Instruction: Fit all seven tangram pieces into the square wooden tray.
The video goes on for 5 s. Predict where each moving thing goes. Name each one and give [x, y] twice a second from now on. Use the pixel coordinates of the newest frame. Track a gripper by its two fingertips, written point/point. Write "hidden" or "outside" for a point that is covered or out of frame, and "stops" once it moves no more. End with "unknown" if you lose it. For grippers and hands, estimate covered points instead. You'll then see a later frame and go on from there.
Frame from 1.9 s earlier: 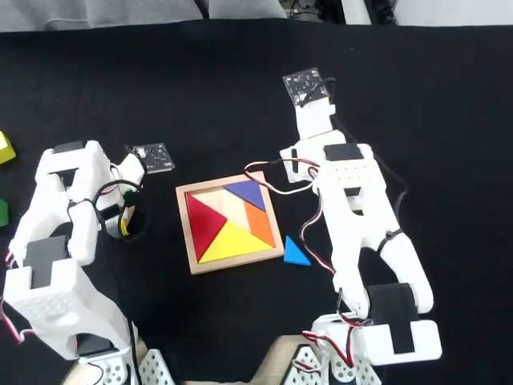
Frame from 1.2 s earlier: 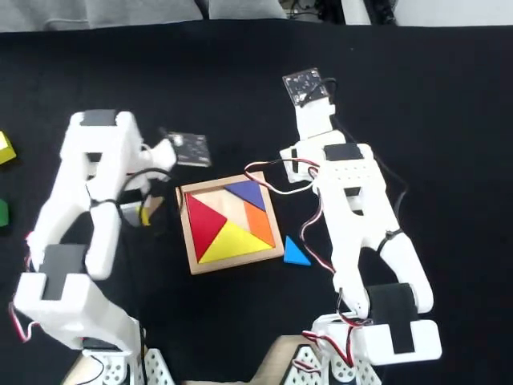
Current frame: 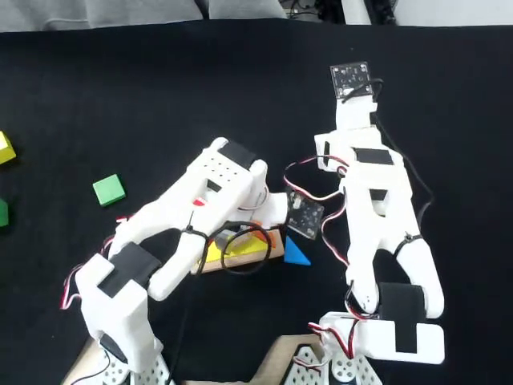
small tan triangle: [239, 239] [236, 239] [233, 239] hidden hidden hidden hidden hidden [244, 227] hidden hidden
left gripper: [228, 250]/[240, 230] [216, 243]/[232, 220] [164, 194]/[166, 174] [145, 210]/[139, 197] [125, 227]/[112, 220] [110, 240]/[90, 239] stops
right gripper: [341, 169]/[358, 168] [354, 167]/[371, 166] [346, 175]/[365, 172] [302, 202]/[320, 195] [258, 229]/[275, 219] [223, 249]/[239, 236] [224, 242]/[239, 230] [232, 228]/[247, 218] [244, 209]/[258, 201] [246, 222]/[259, 213] [245, 243]/[257, 233]

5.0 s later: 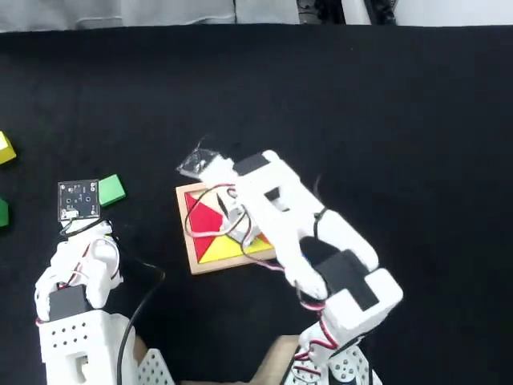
left gripper: [111, 240]/[91, 239] [111, 240]/[91, 239] [111, 240]/[91, 239] [111, 240]/[91, 239] [111, 240]/[91, 239] [111, 240]/[91, 239] [111, 240]/[91, 239] [111, 240]/[91, 239] [111, 240]/[91, 239] [119, 215]/[91, 221] [128, 191]/[91, 204]
right gripper: [245, 243]/[257, 233] [244, 227]/[257, 218] [252, 216]/[265, 207] [239, 215]/[252, 205] [224, 201]/[237, 193] [224, 202]/[237, 194] [224, 203]/[237, 195] [229, 217]/[241, 208] [248, 199]/[263, 190] [270, 193]/[285, 187] [292, 187]/[307, 183]

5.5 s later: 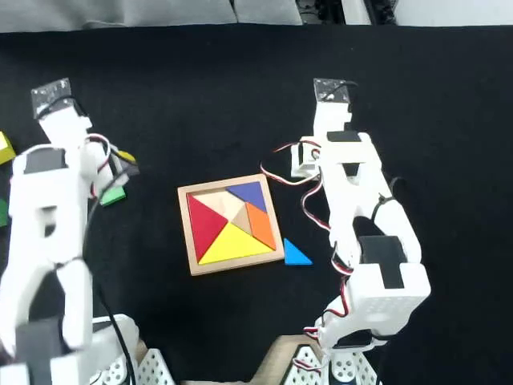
green square piece: [109, 190] [109, 190] [109, 190] [108, 191] [124, 178] [175, 176] [220, 199] [224, 205] [224, 206] [224, 207] [227, 210]
left gripper: [136, 167]/[91, 186] [131, 176]/[91, 194] [129, 182]/[93, 198] [123, 183]/[93, 197] [141, 171]/[108, 177] [196, 175]/[161, 168] [239, 202]/[209, 189] [242, 209]/[213, 195] stops
right gripper: [313, 181]/[329, 180] [318, 180]/[334, 179] [321, 179]/[337, 179] [321, 179]/[337, 179] [321, 179]/[337, 179] [333, 174]/[349, 175] [342, 172]/[358, 174] stops

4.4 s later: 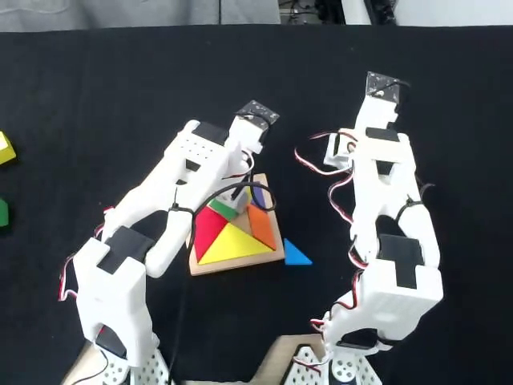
left gripper: [242, 210]/[213, 196] [243, 210]/[215, 196] [245, 210]/[217, 197] [242, 207]/[217, 195] [239, 204]/[216, 193] [241, 208]/[216, 193] [245, 212]/[218, 194] [247, 227]/[223, 210] [249, 236]/[229, 224] [230, 225]/[212, 218] [216, 214]/[203, 209]

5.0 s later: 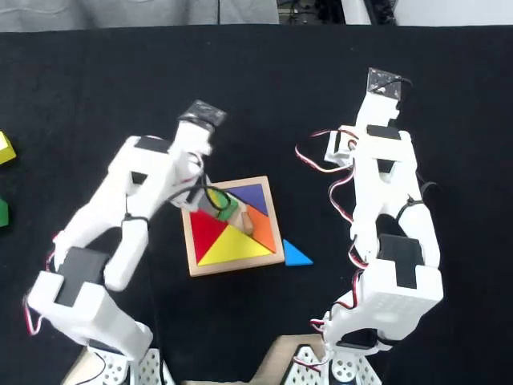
left gripper: [216, 214]/[203, 209] [213, 210]/[201, 204] [217, 212]/[205, 205] [240, 233]/[227, 223] [232, 228]/[219, 218] [235, 226]/[221, 218] [251, 232]/[237, 223] [262, 224]/[241, 223] [261, 219]/[234, 222] [229, 190]/[200, 199] [211, 184]/[186, 195]

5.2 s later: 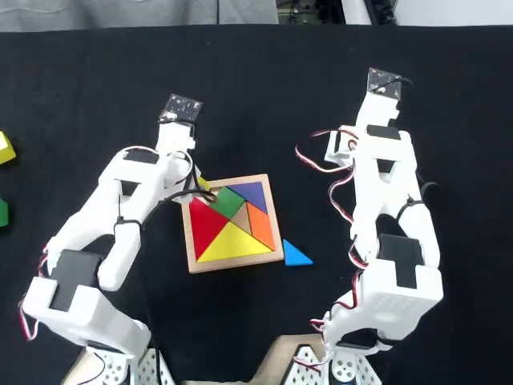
left gripper: [209, 189]/[188, 200] [216, 197]/[196, 207] [223, 194]/[200, 202] [186, 190]/[158, 204] [150, 235]/[126, 252] [153, 249]/[131, 263] stops
right gripper: [345, 170]/[361, 172] [345, 170]/[361, 172] [345, 170]/[361, 172] [351, 185]/[368, 182] [340, 245]/[358, 232] [313, 289]/[332, 270] [297, 286]/[316, 265] [295, 284]/[313, 259] [297, 273]/[313, 254] [298, 271]/[313, 254] [303, 261]/[318, 245]

